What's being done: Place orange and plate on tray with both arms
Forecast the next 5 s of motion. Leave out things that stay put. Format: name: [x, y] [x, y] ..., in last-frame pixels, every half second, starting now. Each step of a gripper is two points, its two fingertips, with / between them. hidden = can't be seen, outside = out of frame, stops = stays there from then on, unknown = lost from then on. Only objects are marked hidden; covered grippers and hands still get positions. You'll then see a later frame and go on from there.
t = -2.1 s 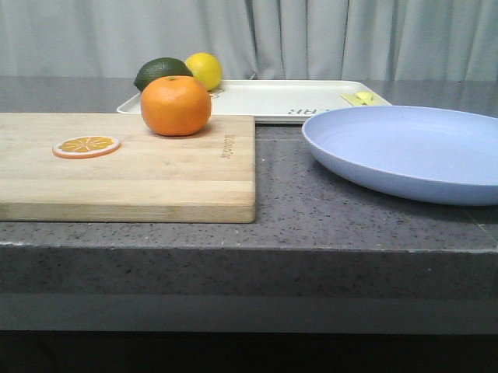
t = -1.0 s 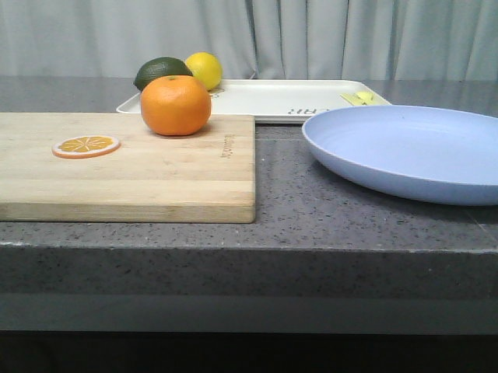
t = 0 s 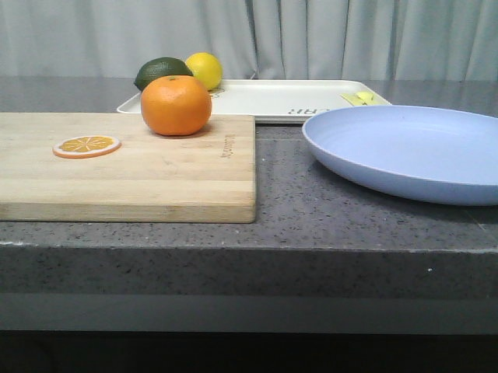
whole orange: [176, 106] [176, 106] [176, 106] [176, 106] [176, 106] [171, 106] [170, 106] [277, 66] [393, 106] [413, 130] [414, 130]
left gripper: outside outside outside [86, 24]/[164, 28] [145, 77]/[211, 85] [142, 103]/[211, 117] [141, 109]/[211, 124] [247, 72]/[324, 85] [358, 110]/[444, 127] [371, 80]/[470, 93] [363, 1]/[479, 2]

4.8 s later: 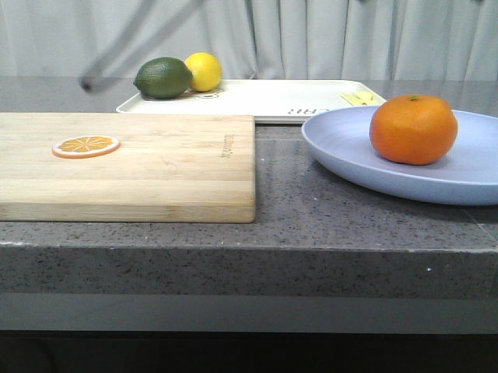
whole orange: [414, 130] [414, 130] [414, 130] [414, 130] [414, 130] [414, 130] [414, 130] [413, 130] [412, 129] [411, 128] [397, 111]
light blue plate: [420, 154] [420, 154] [420, 154] [420, 154] [420, 154] [420, 154] [420, 154] [420, 154] [418, 153] [418, 152] [406, 135]

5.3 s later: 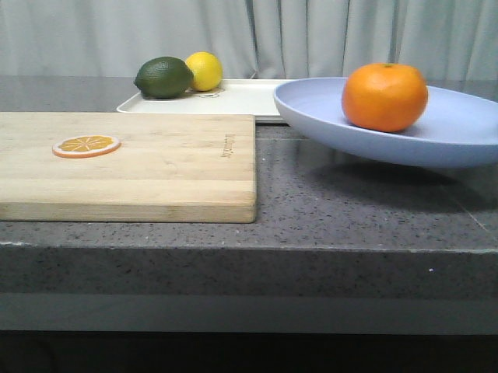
whole orange: [384, 97] [294, 15] [286, 35] [279, 56] [274, 72] [274, 78] stops
light blue plate: [395, 121] [301, 34] [293, 52] [286, 70] [281, 85] [281, 91] stops
right gripper: outside [385, 46]/[392, 59] [371, 59]/[377, 72] [356, 73]/[362, 85] [346, 85]/[353, 96] [340, 86]/[354, 99] [356, 52]/[385, 64] [394, 10]/[426, 15] outside outside outside

